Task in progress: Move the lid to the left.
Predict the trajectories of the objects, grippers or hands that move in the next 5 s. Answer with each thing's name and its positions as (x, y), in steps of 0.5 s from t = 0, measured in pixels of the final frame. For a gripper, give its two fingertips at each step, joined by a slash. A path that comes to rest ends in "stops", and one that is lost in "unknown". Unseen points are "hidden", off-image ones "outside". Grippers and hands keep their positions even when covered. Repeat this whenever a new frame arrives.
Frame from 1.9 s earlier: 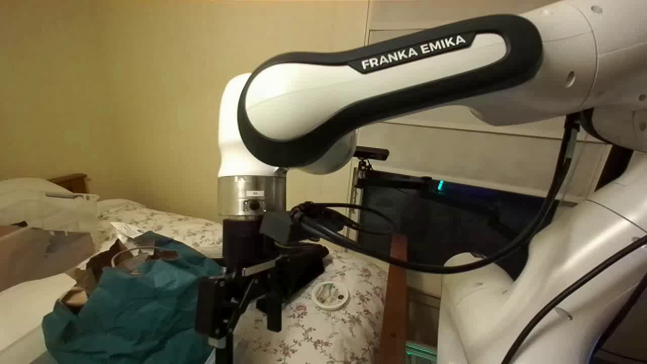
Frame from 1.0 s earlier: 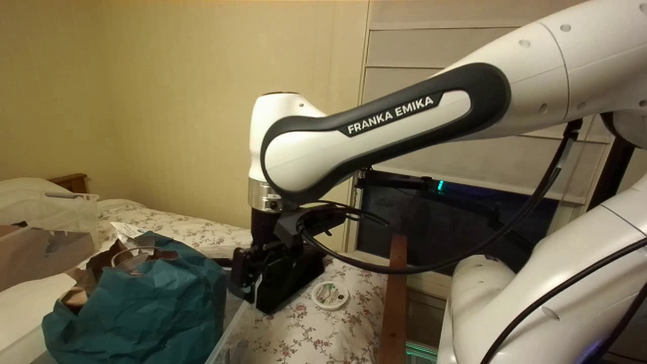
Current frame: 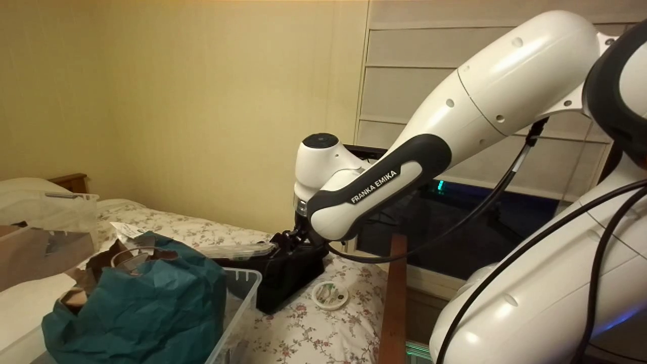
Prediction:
gripper: (318, 241)/(292, 255) (319, 242)/(294, 256) (338, 255)/(315, 272) (335, 278)/(311, 292) (332, 294)/(308, 304) (329, 302)/(306, 312) (324, 298)/(302, 308) (322, 295)/(308, 302) (323, 296)/(315, 300) (317, 288)/(314, 289) (322, 279)/(320, 280)

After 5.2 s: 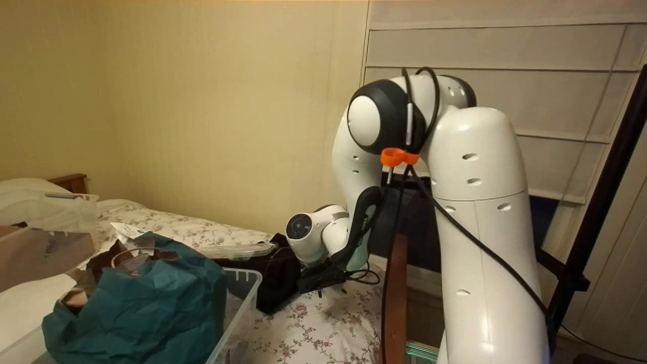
gripper: (324, 275)/(322, 275) (311, 261)/(309, 262) (281, 269)/(278, 270) (283, 281)/(280, 283) outside outside outside outside outside outside outside

